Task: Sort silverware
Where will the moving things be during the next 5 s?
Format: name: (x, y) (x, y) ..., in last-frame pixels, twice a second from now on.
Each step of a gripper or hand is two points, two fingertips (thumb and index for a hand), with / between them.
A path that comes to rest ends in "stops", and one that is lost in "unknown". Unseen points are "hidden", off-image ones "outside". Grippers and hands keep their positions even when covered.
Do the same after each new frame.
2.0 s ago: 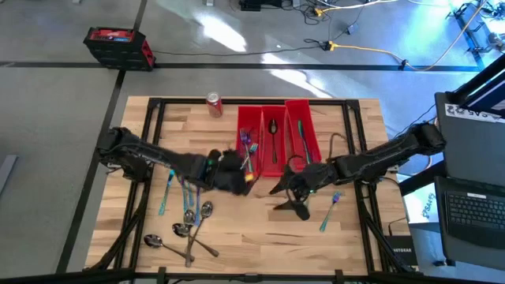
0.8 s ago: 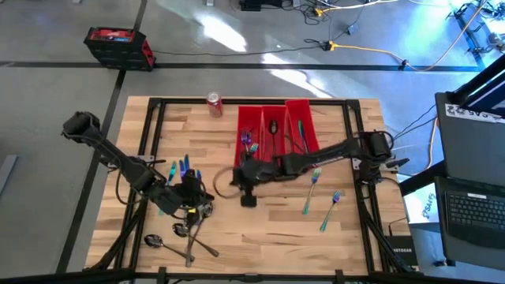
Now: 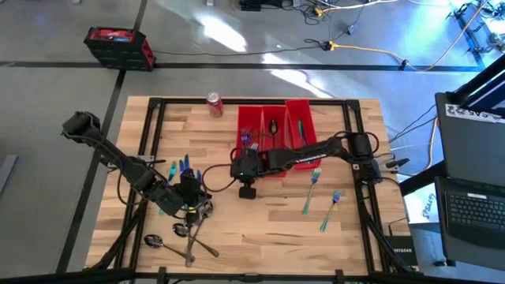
hand on the left: outside outside (48, 137)/(52, 143) (111, 121)/(112, 129) (87, 82)/(85, 89) (70, 55)/(66, 60) (68, 50)/(64, 56) stops
robot's left gripper: (212, 197)/(212, 197) (211, 196)/(211, 196) (211, 195)/(211, 195) (206, 203)/(206, 203) (202, 208)/(202, 208) (206, 199)/(207, 205) (211, 201)/(212, 211) (211, 196)/(213, 205) (211, 196)/(213, 206) (214, 194)/(215, 204) (212, 205)/(212, 205)
robot's right gripper: (238, 176)/(238, 176) (239, 175)/(239, 175) (239, 174)/(239, 174) (239, 210)/(239, 210) (217, 208)/(217, 202) (217, 210)/(219, 200) (217, 210)/(219, 200) (218, 211)/(220, 200) (218, 212)/(219, 201) (217, 215)/(218, 204) (220, 221)/(220, 212)

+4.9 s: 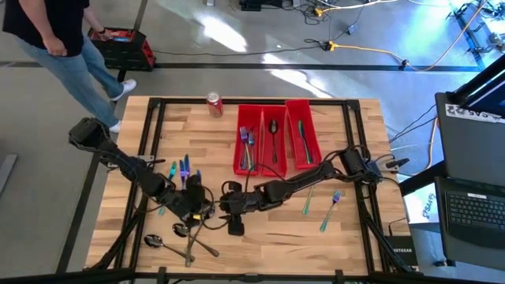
dark metal spoon: (199, 231) (199, 231) (199, 231) (197, 232) (196, 232) (212, 217) (217, 212) stops
dark metal spoon: (194, 239) (194, 239) (194, 239) (194, 239) (197, 230) (197, 220) stops
hand on the left: (66, 50)/(62, 56) (65, 51)/(62, 57) (64, 52)/(60, 57) (64, 52)/(60, 58) (67, 57)/(63, 63) (47, 82)/(43, 88) (21, 112)/(23, 117) outside outside outside outside
hand on the right: (104, 39)/(112, 39) (104, 39)/(114, 37) (104, 39)/(113, 38) (106, 39)/(117, 35) (98, 34)/(106, 33) (96, 56)/(104, 57) (34, 108)/(38, 114) outside outside outside outside
robot's left gripper: (212, 204)/(212, 204) (211, 205)/(211, 205) (211, 205)/(211, 205) (213, 209)/(213, 209) (216, 202)/(216, 202) (217, 193)/(217, 193) stops
robot's right gripper: (219, 219)/(219, 209) (222, 220)/(222, 213) (223, 219)/(222, 213) (223, 219)/(223, 213) (218, 222)/(217, 216) (220, 224)/(218, 217) (230, 224)/(227, 218) (236, 226)/(234, 216) (233, 231)/(232, 221) (225, 229)/(223, 219) (226, 238)/(223, 229)

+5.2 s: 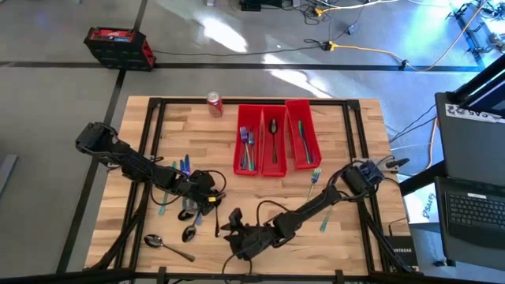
dark metal spoon: (216, 214) (216, 214) (215, 214) (215, 214) (215, 214) (215, 214) (215, 214) (215, 214) (216, 213) (219, 209) (226, 207)
robot's left gripper: (217, 196)/(217, 196) (217, 196)/(217, 196) (217, 196)/(217, 196) (217, 195)/(217, 195) (217, 195)/(217, 195) (217, 194)/(217, 194) (217, 194)/(217, 194) (218, 193)/(218, 193) (218, 193)/(218, 193) (221, 189)/(223, 192) (222, 173)/(225, 179)
robot's right gripper: (224, 239)/(221, 231) (220, 233)/(217, 225) (217, 232)/(214, 224) (216, 233)/(213, 225) (213, 231)/(210, 223) (208, 237)/(204, 229) (209, 230)/(207, 222) (210, 227)/(209, 225) (210, 224)/(210, 224) (214, 216)/(214, 216) (218, 215)/(218, 215)

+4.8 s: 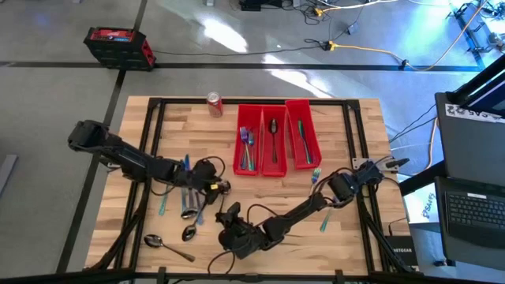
dark metal spoon: (222, 206) (234, 209) (245, 212) (267, 193) (285, 172) (279, 165) (276, 150) (275, 144) stops
robot's left gripper: (223, 180)/(225, 186) (221, 169)/(224, 175) (220, 169)/(223, 176) (220, 169)/(223, 175) (219, 166)/(222, 172) (218, 160)/(222, 166) (215, 157)/(221, 162) (214, 151)/(219, 156) stops
robot's right gripper: (216, 215)/(216, 215) (223, 216)/(223, 216) (238, 216)/(238, 216) (257, 197)/(257, 197) (285, 168)/(285, 168) (278, 159)/(278, 159) (274, 149)/(274, 149) (275, 143)/(275, 143) (269, 147)/(269, 147) (269, 144)/(269, 143) (270, 145)/(269, 142)

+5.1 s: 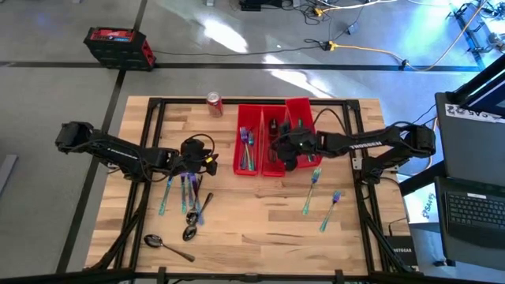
robot's left gripper: (212, 151)/(218, 154) (212, 151)/(218, 154) (212, 151)/(218, 155) (216, 172)/(220, 178) (201, 215)/(201, 222) (168, 238)/(166, 246) (155, 238)/(154, 246) (151, 235)/(151, 243) (149, 238)/(148, 244) (148, 245)/(148, 245) (147, 238)/(147, 238)
robot's right gripper: (270, 148)/(269, 144) (271, 160)/(271, 154) (269, 162)/(269, 154) (265, 184)/(265, 176) (248, 208)/(247, 200) (244, 211)/(244, 203) (243, 211)/(243, 202) (244, 210)/(244, 202) (246, 212)/(245, 205) (244, 213)/(243, 207) (246, 220)/(244, 215)

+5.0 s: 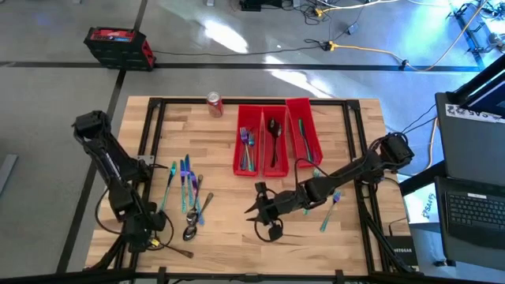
dark metal spoon: (166, 246) (164, 245) (166, 243) (179, 238) (198, 237) (205, 241) (208, 247) (208, 248) (211, 248) stops
robot's left gripper: (147, 238)/(147, 238) (150, 244)/(150, 244) (152, 247)/(152, 247) (165, 243)/(165, 243) (183, 233)/(183, 233) (196, 231)/(196, 231) (196, 243)/(196, 243) (198, 242)/(198, 242) (202, 239)/(202, 239) stops
robot's right gripper: (246, 220)/(244, 215) (246, 219)/(244, 214) (246, 219)/(244, 213) (246, 219)/(244, 213) (245, 218)/(245, 212) (257, 230)/(256, 225) (262, 241)/(262, 236) (254, 251)/(256, 247) (246, 252)/(252, 246) (238, 254)/(247, 249) (238, 255)/(247, 254)

